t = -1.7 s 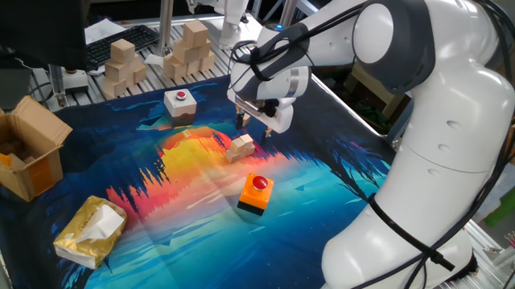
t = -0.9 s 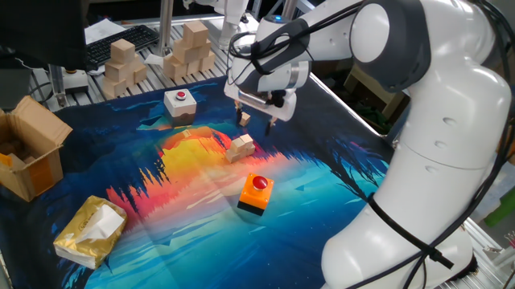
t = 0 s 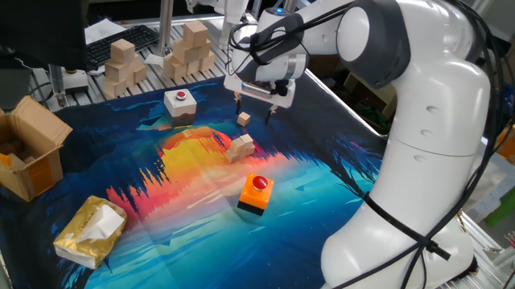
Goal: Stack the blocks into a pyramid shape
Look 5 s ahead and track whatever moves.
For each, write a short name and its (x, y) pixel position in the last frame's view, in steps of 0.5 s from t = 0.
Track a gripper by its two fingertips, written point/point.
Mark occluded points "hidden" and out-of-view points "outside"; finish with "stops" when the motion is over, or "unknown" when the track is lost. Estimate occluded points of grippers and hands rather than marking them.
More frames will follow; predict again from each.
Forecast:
gripper: (264, 123)/(239, 115) (263, 124)/(239, 114) (263, 123)/(239, 112) (265, 120)/(243, 108) (262, 121)/(241, 108) (259, 121)/(239, 108) (256, 123)/(236, 109) stops

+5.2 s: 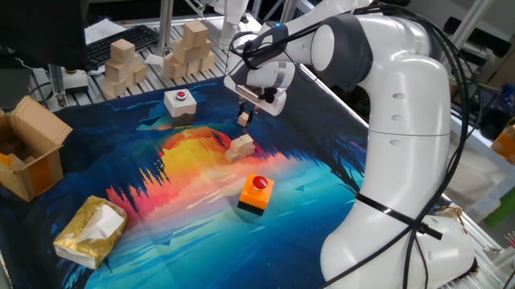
small wooden block: (244, 119) (244, 119) (245, 117) (247, 116) (248, 120) (249, 123) (250, 125) (250, 128) (250, 130) (249, 132) (245, 135)
gripper: (254, 126)/(234, 113) (254, 126)/(234, 113) (248, 120)/(242, 117) (250, 117)/(243, 114) (253, 120)/(245, 118) (253, 124)/(245, 123) (253, 127)/(245, 127) (254, 127)/(246, 128) (254, 130)/(247, 131) (252, 132)/(245, 133) (250, 134)/(242, 136)

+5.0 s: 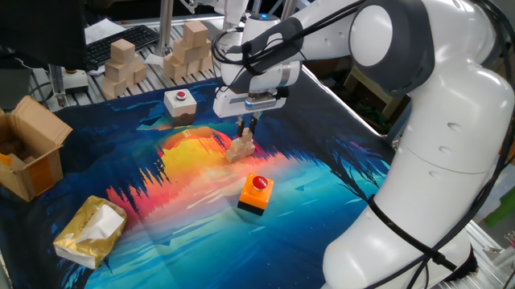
gripper: (249, 134)/(242, 136) (248, 133)/(241, 134) (248, 133)/(241, 135) (248, 133)/(241, 135) (248, 133)/(241, 135) (248, 133)/(241, 135) (248, 134)/(241, 136) (248, 134)/(241, 136) (248, 134)/(241, 136) (258, 127)/(232, 133) (262, 116)/(235, 122)

